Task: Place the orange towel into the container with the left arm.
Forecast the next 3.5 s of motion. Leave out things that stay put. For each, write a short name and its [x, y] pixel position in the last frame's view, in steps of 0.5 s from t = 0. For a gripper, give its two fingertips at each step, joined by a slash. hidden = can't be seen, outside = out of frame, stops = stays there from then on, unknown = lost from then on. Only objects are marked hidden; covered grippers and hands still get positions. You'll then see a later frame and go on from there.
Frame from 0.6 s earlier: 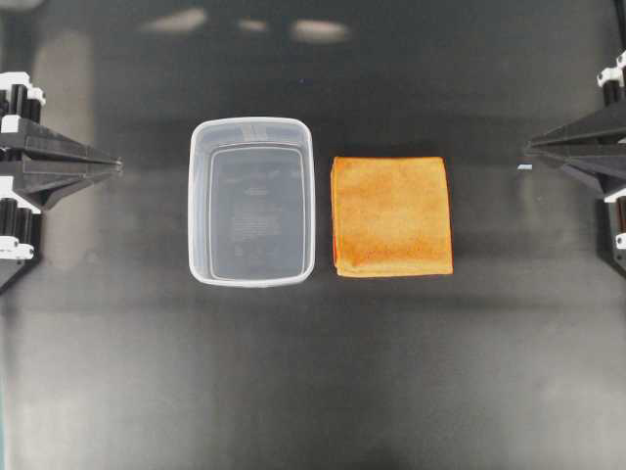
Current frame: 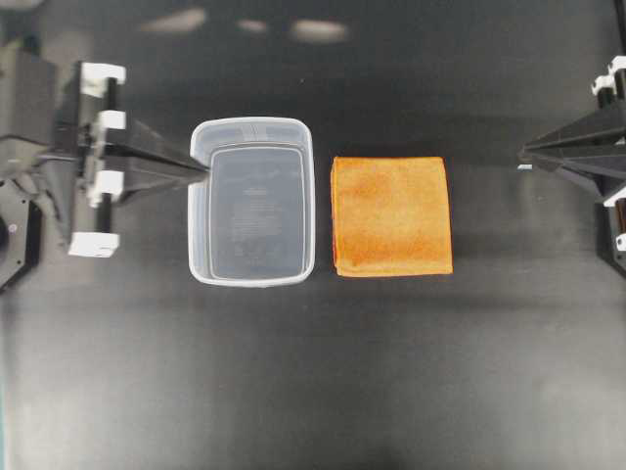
orange folded towel: [392, 216] [392, 216] [392, 216] [392, 216] [392, 216] [404, 211] [365, 201] [288, 191]
left gripper: [209, 169]/[208, 176] [289, 165]/[284, 195] [368, 160]/[359, 213] [394, 164]/[386, 224] [419, 169]/[412, 235] [429, 185]/[426, 212] [376, 183]/[374, 191] [280, 168]/[278, 176]
right gripper: [522, 148]/[518, 156] [522, 135]/[524, 168] [522, 123]/[530, 180] [536, 115]/[543, 173] [549, 107]/[556, 166] [569, 99]/[577, 159] [578, 96]/[586, 158] [577, 99]/[585, 160]

